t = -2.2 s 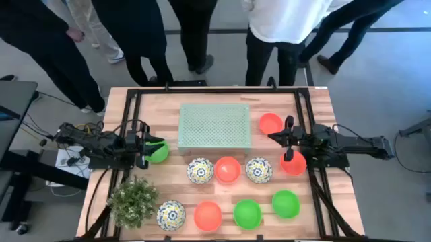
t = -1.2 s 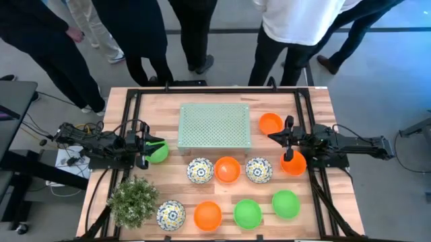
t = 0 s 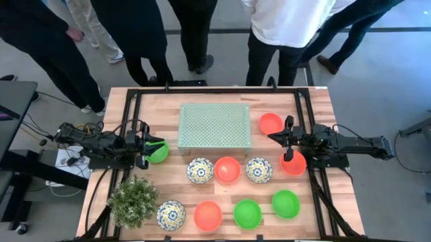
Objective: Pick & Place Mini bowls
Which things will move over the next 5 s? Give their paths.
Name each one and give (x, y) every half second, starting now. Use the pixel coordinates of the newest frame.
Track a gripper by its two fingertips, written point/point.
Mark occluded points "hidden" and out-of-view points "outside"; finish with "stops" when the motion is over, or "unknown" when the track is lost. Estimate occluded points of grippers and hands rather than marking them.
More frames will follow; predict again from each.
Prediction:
robot's left gripper: (165, 140)/(164, 144) (165, 140)/(164, 144) (165, 140)/(164, 144) (165, 140)/(164, 144) (165, 140)/(164, 144) (165, 140)/(164, 144) (164, 140)/(164, 143) (159, 131)/(159, 135) (166, 120)/(169, 128) (170, 120)/(172, 128) (171, 120)/(173, 129)
robot's right gripper: (267, 135)/(267, 135) (267, 135)/(267, 135) (267, 135)/(267, 135) (267, 135)/(267, 135) (267, 135)/(267, 135) (267, 135)/(267, 135) (268, 133)/(268, 133) (276, 127)/(276, 125) (269, 127)/(269, 121) (266, 135)/(268, 130) (266, 137)/(269, 132)

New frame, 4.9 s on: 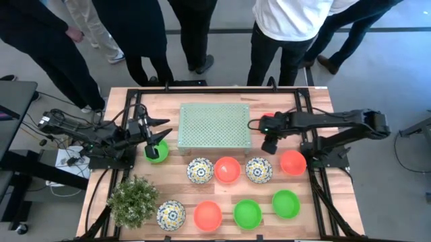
orange plastic bowl: (271, 124) (270, 122) (269, 121) (269, 119) (263, 107) (244, 118) (239, 122) stops
robot's left gripper: (170, 120)/(173, 128) (171, 121)/(173, 129) (172, 121)/(174, 129) (173, 122)/(175, 130) (173, 122)/(175, 130) (173, 122)/(175, 130) (174, 123)/(176, 131) (176, 124)/(178, 132) (180, 127)/(182, 135) (185, 132)/(187, 140) (190, 152)/(189, 160)
robot's right gripper: (266, 137)/(268, 132) (268, 133)/(270, 129) (267, 130)/(268, 129) (272, 128)/(272, 128) (259, 118)/(259, 118) (243, 134)/(243, 134) (241, 138)/(240, 137) (237, 138)/(237, 135) (234, 138)/(233, 131) (244, 141)/(243, 132) (257, 164)/(256, 154)

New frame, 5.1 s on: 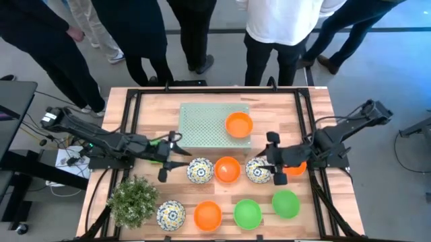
green plastic bowl: (156, 151) (156, 151) (156, 151) hidden hidden hidden hidden hidden (163, 140) (191, 131) (204, 128)
robot's left gripper: (192, 155)/(191, 163) (192, 153)/(192, 161) (164, 156)/(167, 161) (162, 153)/(166, 158) (162, 153)/(166, 158) (162, 154)/(166, 159) (164, 156)/(164, 156) (164, 157)/(164, 157) (167, 145)/(167, 145) (193, 145)/(193, 145) (203, 135)/(203, 135)

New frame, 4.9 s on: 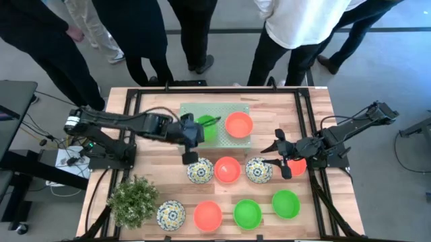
green plastic bowl: (205, 128) (200, 125) (195, 122) (205, 123) (209, 123) stops
robot's left gripper: (203, 140)/(203, 140) (196, 134)/(196, 134) (192, 134)/(192, 134) (205, 136)/(205, 136) (208, 134)/(208, 135) (211, 131)/(212, 136) (212, 151)/(212, 156) (203, 177)/(204, 182) (198, 181)/(198, 185) (194, 181)/(195, 186) (196, 180)/(196, 181)

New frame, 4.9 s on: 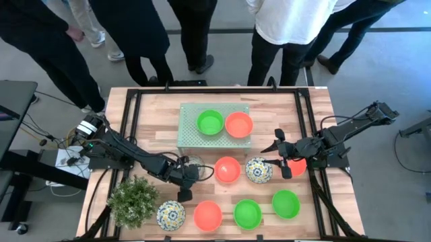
patterned ceramic bowl: (192, 168) (197, 170) (200, 179) (198, 179) (198, 179) (197, 177) (196, 170) (191, 153) (185, 126) stops
robot's left gripper: (195, 180)/(195, 182) (198, 182)/(198, 183) (198, 184)/(198, 184) (198, 186)/(198, 186) (198, 188)/(198, 188) (198, 185)/(198, 188) (202, 188)/(202, 188) (190, 164)/(190, 164) (186, 138)/(186, 139) (185, 135)/(185, 135) (188, 135)/(188, 136)

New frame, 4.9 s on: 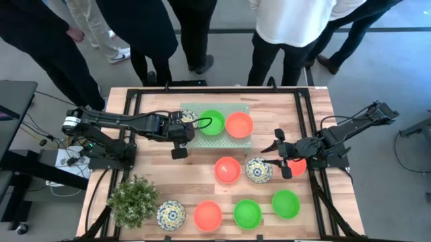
patterned ceramic bowl: (171, 215) (171, 215) (171, 215) (171, 215) (171, 215) (171, 215) (171, 215) (172, 215) (177, 211) (183, 194) (185, 161)
robot's left gripper: (187, 135)/(187, 136) (188, 135)/(188, 137) (189, 133)/(190, 138) (193, 149)/(194, 156) (181, 181)/(181, 188) (180, 194)/(180, 201) (178, 199)/(178, 205) (178, 200)/(177, 204) (180, 200)/(180, 200) (185, 187)/(185, 187) (184, 142)/(185, 142)
robot's right gripper: (262, 161)/(261, 153) (262, 161)/(261, 153) (262, 161)/(261, 153) (262, 161)/(261, 153) (262, 161)/(261, 153) (262, 161)/(261, 153) (255, 159)/(253, 150) (245, 160)/(244, 151) stops

